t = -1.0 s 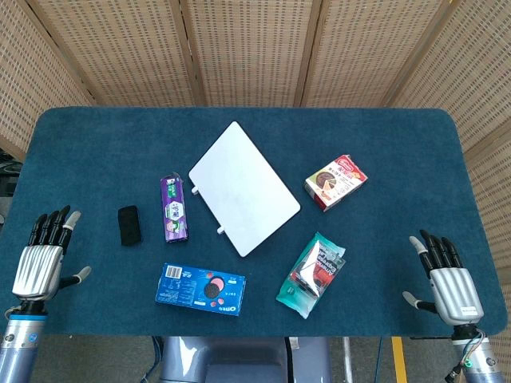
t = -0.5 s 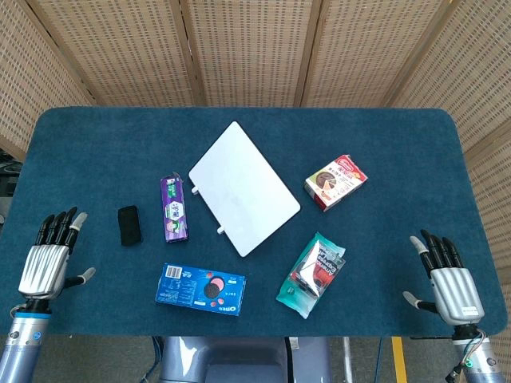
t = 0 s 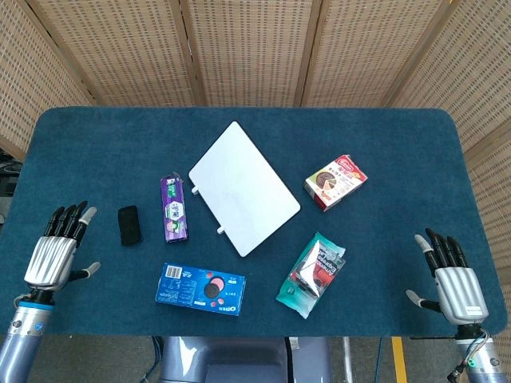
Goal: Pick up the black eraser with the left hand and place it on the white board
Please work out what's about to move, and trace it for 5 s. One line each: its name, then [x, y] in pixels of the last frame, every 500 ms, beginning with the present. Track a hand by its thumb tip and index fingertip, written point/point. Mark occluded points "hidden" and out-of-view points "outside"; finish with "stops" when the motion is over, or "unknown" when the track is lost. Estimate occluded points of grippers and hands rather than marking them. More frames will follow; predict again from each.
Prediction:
black eraser: [129, 225] [129, 225] [129, 225] [129, 225] [129, 225] [129, 225] [129, 225] [129, 225] [129, 225] [129, 222] [131, 211]
left robot hand: [99, 263]/[95, 208] [97, 248]/[105, 195] [105, 242]/[127, 195] [107, 241]/[130, 203] [111, 241]/[135, 209] [116, 242]/[140, 214] [119, 241]/[141, 214] [121, 241]/[140, 217] [121, 240]/[138, 218] [121, 235]/[136, 215] [126, 223]/[138, 202]

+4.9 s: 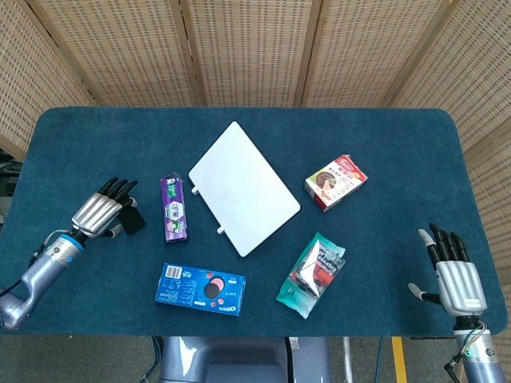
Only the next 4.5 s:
black eraser: [129, 215] [141, 198] [176, 179] [213, 178] [228, 180] [235, 183] stops
left robot hand: [123, 227]/[136, 206] [136, 211]/[146, 188] [170, 193]/[180, 168] [207, 192]/[217, 166] [221, 194]/[231, 169] [228, 196]/[238, 172] [232, 198]/[241, 175] [231, 200]/[240, 176] [226, 204]/[241, 167] [198, 211]/[205, 164]
right robot hand: [410, 284]/[420, 231] [410, 284]/[420, 230] [412, 282]/[424, 228] [415, 281]/[430, 226] [418, 279]/[434, 225] [420, 278]/[438, 223] stops

